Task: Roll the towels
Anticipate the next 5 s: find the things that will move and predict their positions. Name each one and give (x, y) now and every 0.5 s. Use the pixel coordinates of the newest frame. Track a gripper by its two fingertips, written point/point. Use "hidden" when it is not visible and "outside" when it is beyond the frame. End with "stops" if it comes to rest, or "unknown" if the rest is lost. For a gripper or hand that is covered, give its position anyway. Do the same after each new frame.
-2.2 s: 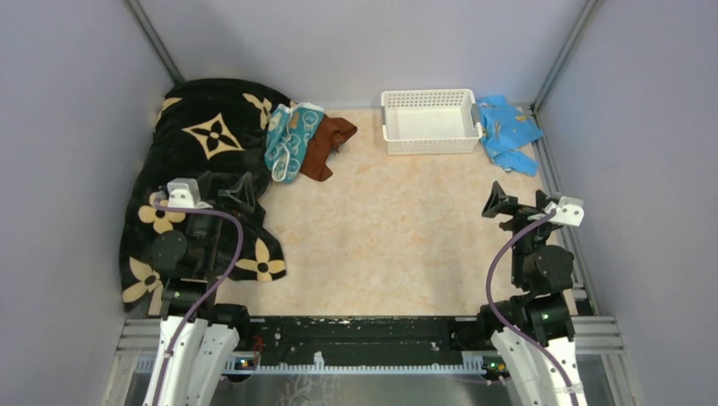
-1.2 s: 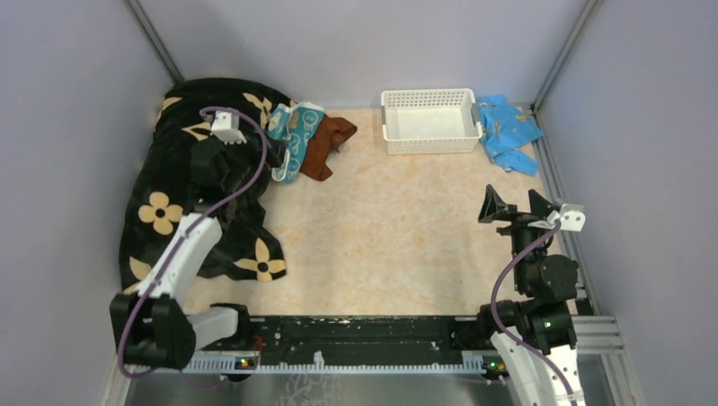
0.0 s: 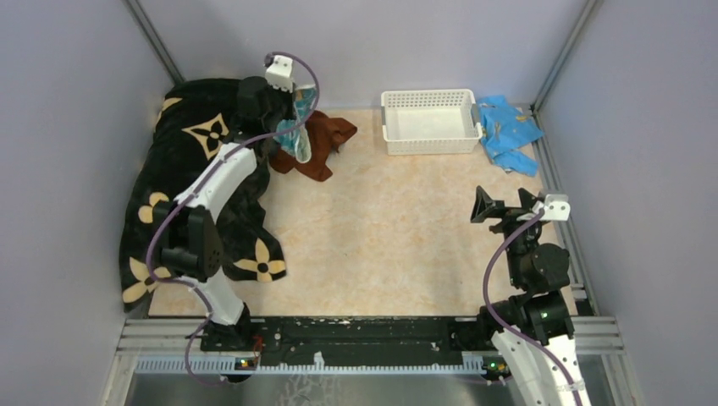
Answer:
teal rabbit-print towel: (295, 123) (388, 156) (397, 217) (398, 224) (397, 225) (396, 227) (377, 231) (368, 233) stops
robot's left gripper: (295, 94)/(295, 94) (370, 129)/(371, 130) (348, 185)/(372, 198) (361, 210)/(381, 223) (375, 209)/(390, 219) (379, 209)/(379, 209) (325, 218)/(325, 218) (298, 224)/(314, 221) (323, 193)/(342, 194) (329, 196)/(341, 198) (333, 196)/(335, 196)
robot's right gripper: (480, 184)/(520, 187) (478, 185)/(517, 187) (456, 185)/(491, 187) (415, 206)/(440, 207) (403, 206)/(423, 203) (421, 215)/(422, 215) (431, 227)/(432, 227) (429, 244)/(433, 245) (422, 237)/(437, 237) stops

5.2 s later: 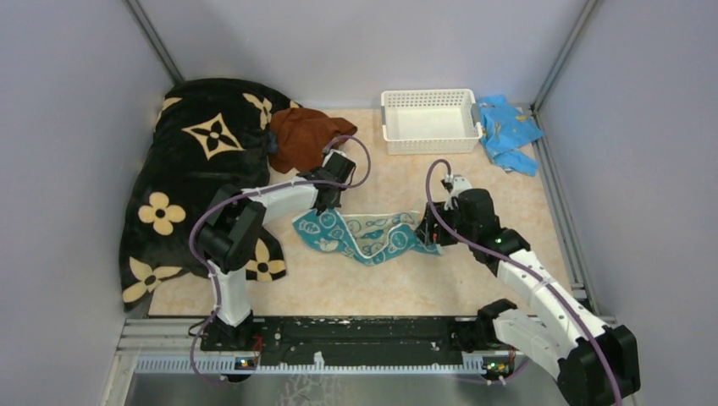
teal rabbit-print towel: (363, 234) (360, 234) (360, 226) (370, 199) (368, 233) (377, 213) (377, 213) (377, 215) (376, 218) stops
robot's left gripper: (326, 201)/(326, 201) (317, 193)/(317, 193) (306, 176)/(306, 176) (259, 150)/(259, 150) (268, 173)/(268, 173) (298, 163)/(298, 163) (295, 169)/(312, 165) (303, 221)/(319, 217) (292, 233)/(311, 228) (285, 175)/(306, 177) (292, 175)/(303, 178)
robot's right gripper: (415, 232)/(433, 229) (406, 232)/(419, 227) (433, 214)/(434, 213) (458, 192)/(459, 192) (452, 192)/(452, 191) (457, 176)/(458, 176) (441, 179)/(458, 181) (426, 231)/(445, 237) (436, 244)/(457, 253) (433, 183)/(454, 185) (434, 202)/(453, 203)

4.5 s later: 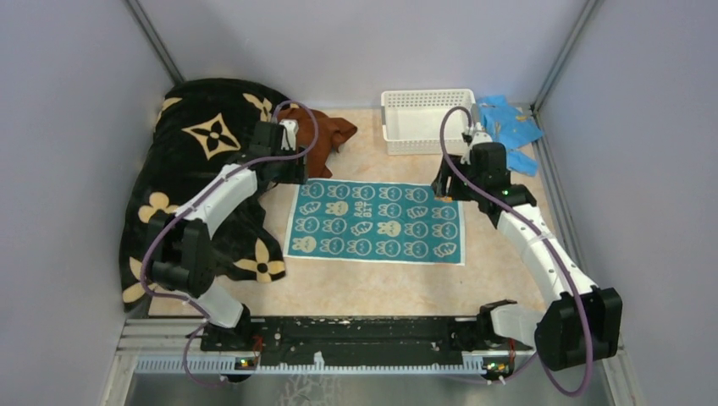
teal rabbit-print towel: (376, 221) (376, 221) (376, 221) (376, 221) (376, 221) (375, 221) (375, 220) (376, 219) (378, 217) (383, 214) (385, 207)
robot's left gripper: (285, 176)/(305, 177) (292, 176)/(303, 178) (293, 183)/(304, 185) (295, 180)/(305, 183) (298, 180)/(306, 182) (300, 180)/(301, 181) (301, 181)/(301, 181) (301, 180)/(301, 180) (301, 180)/(301, 180) (303, 167)/(303, 167) (298, 165)/(298, 165)
robot's right gripper: (433, 185)/(453, 187) (434, 202)/(453, 202) (435, 201)/(454, 201) (434, 202)/(454, 202) (435, 202)/(454, 202) (434, 201)/(454, 200) (446, 187)/(459, 184) (452, 188)/(461, 185) (454, 184)/(455, 184) (467, 173)/(468, 172) (470, 176)/(470, 176)

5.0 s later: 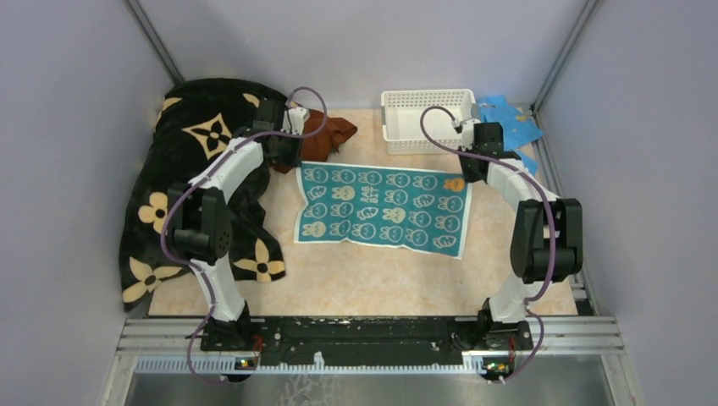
teal rabbit-print towel: (385, 207) (385, 205) (384, 201) (382, 194) (380, 187) (375, 186) (373, 209) (366, 209) (370, 217) (379, 205) (379, 206)
robot's left gripper: (298, 164)/(298, 164) (294, 149)/(294, 149) (293, 164)/(293, 164) (293, 142)/(293, 142) (288, 148)/(288, 148) (274, 116)/(274, 116) (270, 183)/(270, 183) (259, 182)/(259, 182) (273, 177)/(273, 177) (289, 165)/(289, 165) (288, 168)/(288, 168)
robot's right gripper: (469, 175)/(470, 175) (473, 159)/(474, 159) (468, 169)/(469, 168) (471, 154)/(472, 154) (471, 152)/(472, 152) (482, 131)/(483, 130) (465, 185)/(466, 184) (473, 196)/(473, 196) (471, 183)/(472, 183) (467, 167)/(467, 166) (467, 177)/(467, 177)

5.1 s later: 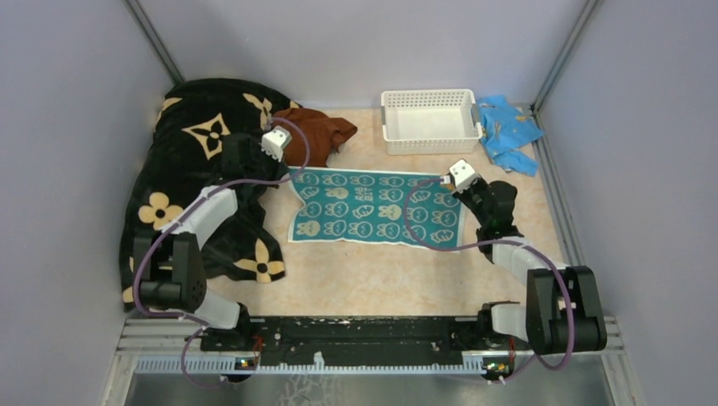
teal rabbit-print towel: (379, 207) (385, 213) (385, 213) (386, 215) (387, 225) (387, 227) (387, 226) (387, 224) (385, 220) (385, 226) (384, 238)
robot's left gripper: (287, 168)/(287, 168) (276, 166)/(285, 168) (315, 191)/(325, 191) (305, 206)/(314, 205) (288, 210)/(302, 207) (308, 187)/(321, 187) (320, 183)/(324, 183) (313, 175)/(313, 175) (304, 178)/(304, 178) (298, 188)/(298, 188) (299, 213)/(299, 213)
robot's right gripper: (467, 176)/(468, 176) (470, 175)/(470, 175) (472, 176)/(473, 175) (479, 178)/(479, 178) (470, 187)/(471, 186) (466, 188)/(467, 188) (465, 189)/(466, 188) (471, 183)/(472, 182) (472, 182)/(472, 182) (470, 190)/(471, 189) (471, 218)/(471, 217)

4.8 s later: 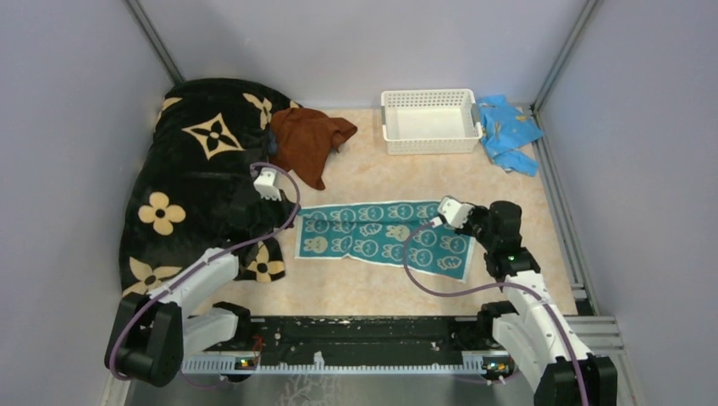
teal rabbit-print towel: (385, 233) (381, 247) (381, 248) (381, 250) (381, 250) (380, 249) (383, 239) (383, 237) stops
robot's left gripper: (299, 205)/(299, 205) (295, 223)/(295, 223) (284, 230)/(293, 228) (298, 211)/(309, 210) (313, 226)/(322, 226) (307, 229)/(315, 228) (308, 220)/(315, 218) stops
robot's right gripper: (472, 207)/(473, 206) (467, 242)/(467, 240) (466, 263)/(469, 252) (465, 217)/(486, 203) (441, 242)/(460, 247) (448, 251)/(464, 263) (452, 217)/(467, 226) (465, 229)/(482, 240) (455, 230)/(470, 241) (454, 231)/(468, 243) (461, 220)/(475, 234)

